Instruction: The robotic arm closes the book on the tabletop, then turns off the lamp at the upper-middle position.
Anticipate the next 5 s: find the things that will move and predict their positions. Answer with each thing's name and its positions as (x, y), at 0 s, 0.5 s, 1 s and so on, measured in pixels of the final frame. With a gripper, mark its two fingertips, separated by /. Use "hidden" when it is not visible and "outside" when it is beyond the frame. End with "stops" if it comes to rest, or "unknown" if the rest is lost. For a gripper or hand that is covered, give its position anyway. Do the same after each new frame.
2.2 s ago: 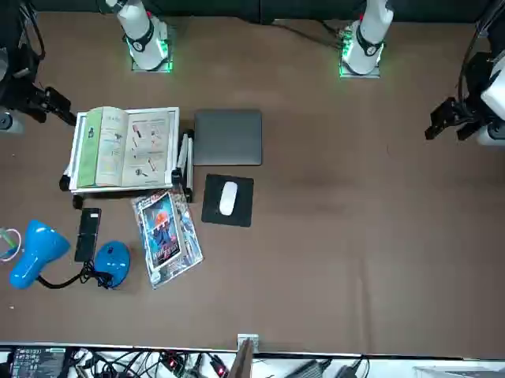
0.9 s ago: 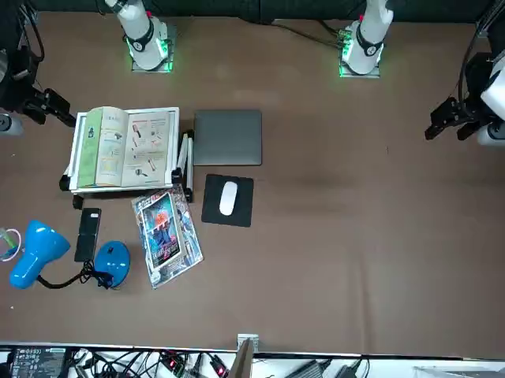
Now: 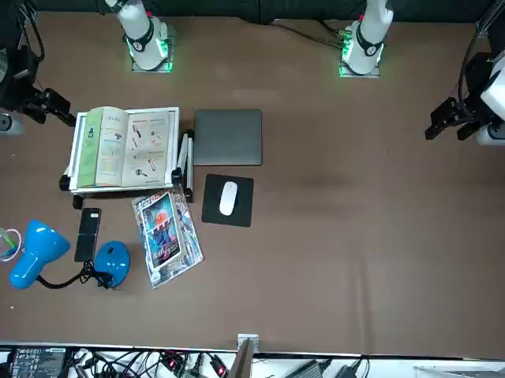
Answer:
left gripper: (74, 125)/(43, 122) (73, 124)/(43, 120) (64, 120)/(34, 115) (58, 114)/(34, 113) (52, 109)/(35, 111) (54, 112)/(43, 117) (66, 124)/(58, 132) (75, 132)/(69, 141) (81, 136)/(75, 144) (83, 139)/(78, 147) (86, 141)/(81, 150)

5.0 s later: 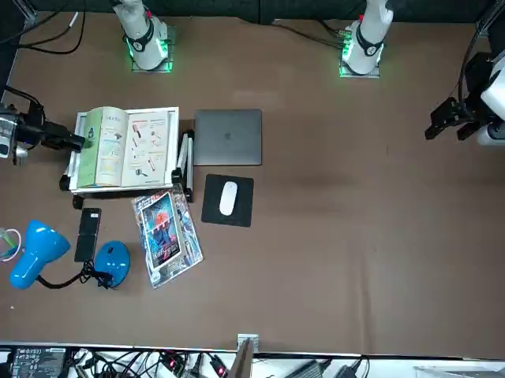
illustrated book: (124, 147) (124, 147) (124, 147) (125, 146) (122, 146) (119, 146) (119, 145) (120, 143) (125, 141) (137, 143) (143, 146)
left gripper: (86, 141)/(81, 150) (93, 143)/(85, 150) (94, 141)/(87, 149) (93, 138)/(87, 147) (91, 134)/(84, 143) (88, 130)/(81, 140) (83, 127)/(78, 137) (88, 126)/(82, 136) (99, 127)/(92, 136) (122, 135)/(115, 142) (145, 145)/(139, 149)

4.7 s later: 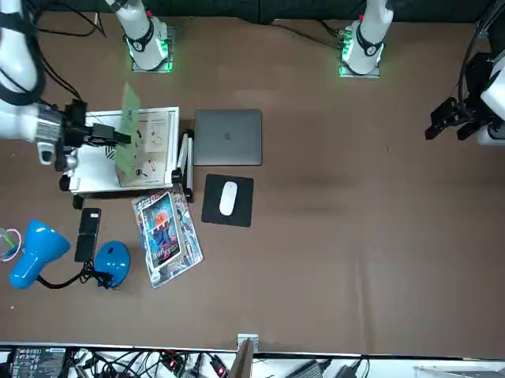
left gripper: (131, 139)/(125, 145) (151, 147)/(146, 151) (166, 146)/(160, 149) (160, 144)/(154, 146) (155, 143)/(149, 146) (160, 147)/(155, 150) (164, 148)/(159, 152) (164, 149)/(160, 153) (155, 159)/(152, 163) (146, 168)/(142, 172) (136, 174)/(132, 178)

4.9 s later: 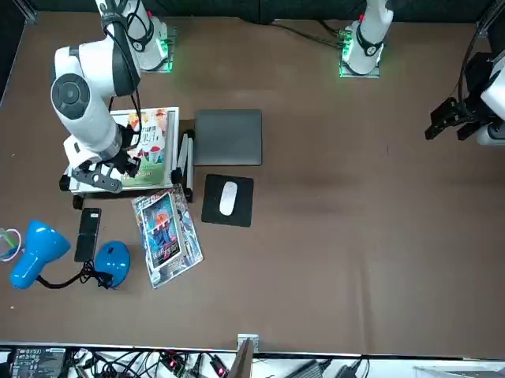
left gripper: (137, 172)/(133, 176) (134, 181)/(130, 185) (131, 190)/(127, 193) (135, 202)/(131, 205) (137, 213)/(133, 216) (139, 224)/(135, 227) (138, 229)/(134, 232) (135, 233)/(131, 236) (132, 237)/(129, 240) (129, 242)/(125, 245) (126, 246)/(122, 249)

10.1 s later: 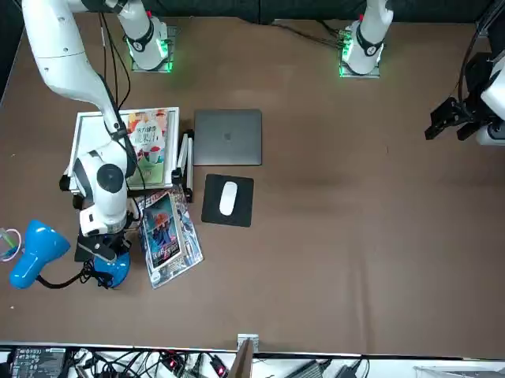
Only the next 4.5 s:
left gripper: (127, 251)/(123, 254) (125, 253)/(121, 256) (124, 254)/(120, 257) (123, 255)/(119, 258) (120, 256)/(116, 260) (120, 254)/(116, 257) (121, 251)/(117, 254) (119, 251)/(115, 254) stops

